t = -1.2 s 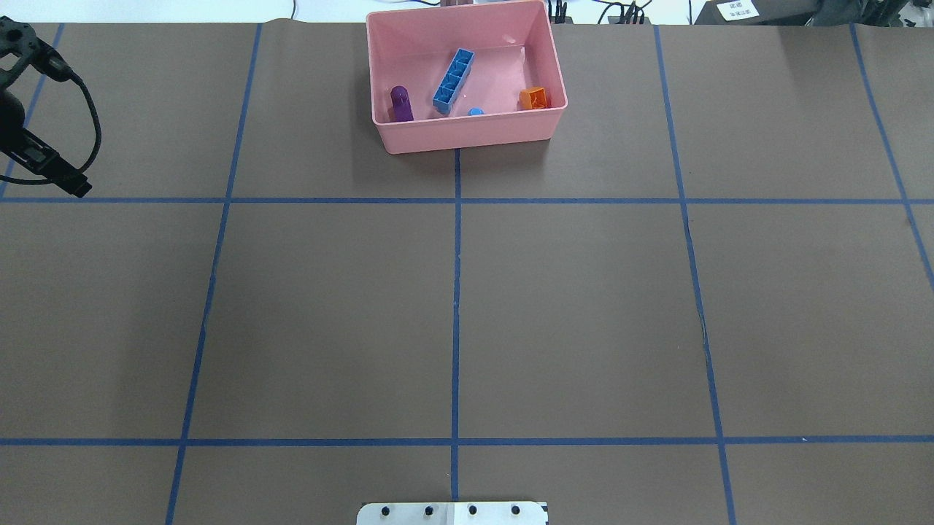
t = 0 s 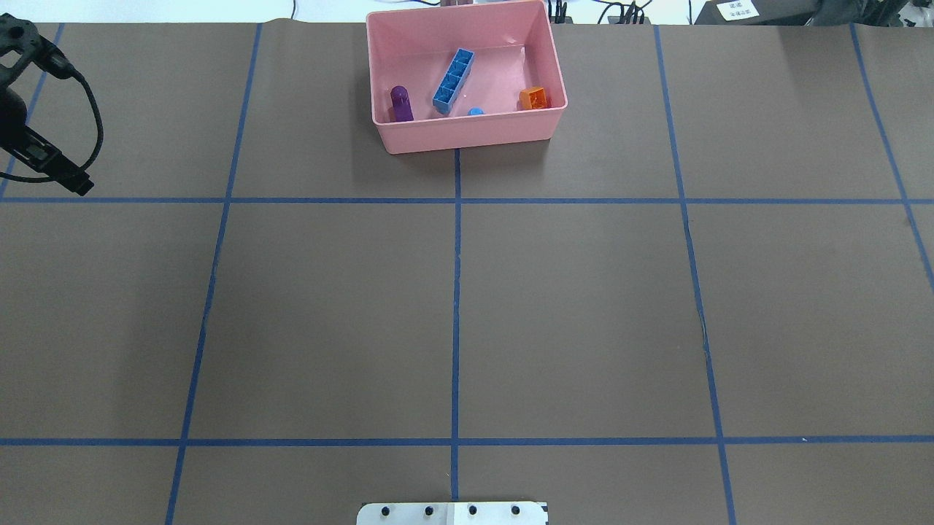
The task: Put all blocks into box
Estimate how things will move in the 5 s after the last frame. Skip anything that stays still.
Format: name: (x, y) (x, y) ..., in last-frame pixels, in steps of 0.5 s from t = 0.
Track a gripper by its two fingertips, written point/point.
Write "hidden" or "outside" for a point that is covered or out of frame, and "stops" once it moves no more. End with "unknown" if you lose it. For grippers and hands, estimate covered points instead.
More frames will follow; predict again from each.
green block: hidden hidden hidden (903, 292) (856, 218) (734, 102) (630, 38) hidden hidden hidden (435, 95)
robot's left gripper: (37, 154)/(86, 189) (31, 154)/(81, 188) outside/(33, 200) outside outside outside outside stops
robot's right gripper: outside outside outside (891, 280)/(911, 283) (810, 162)/(833, 166) (708, 79)/(733, 83) (611, 23)/(636, 27) (530, 21)/(552, 26) (466, 49)/(486, 53) (433, 83)/(452, 87) (428, 93)/(447, 98)

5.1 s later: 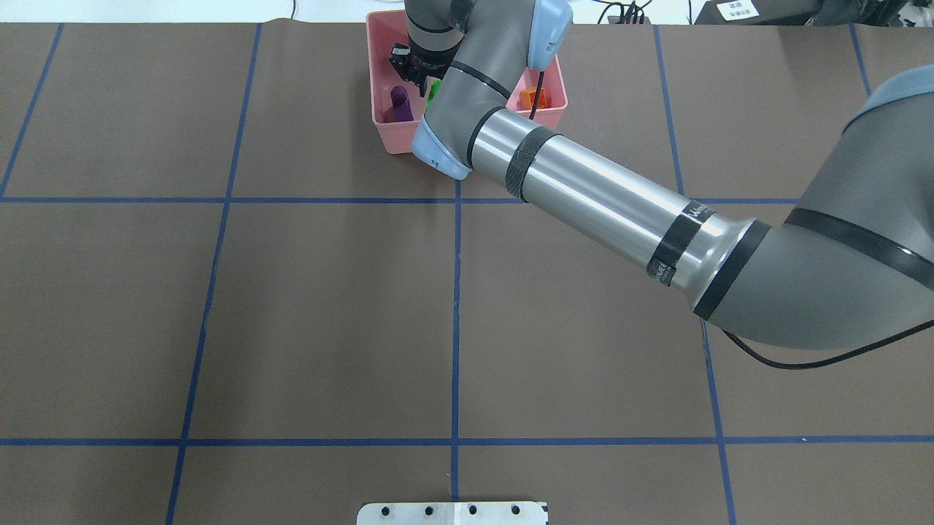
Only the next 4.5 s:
robot's right gripper: (425, 92)/(448, 98) (396, 79)/(447, 93) (425, 49)/(482, 63) (570, 41)/(634, 45) (799, 85)/(867, 75) outside outside outside outside outside

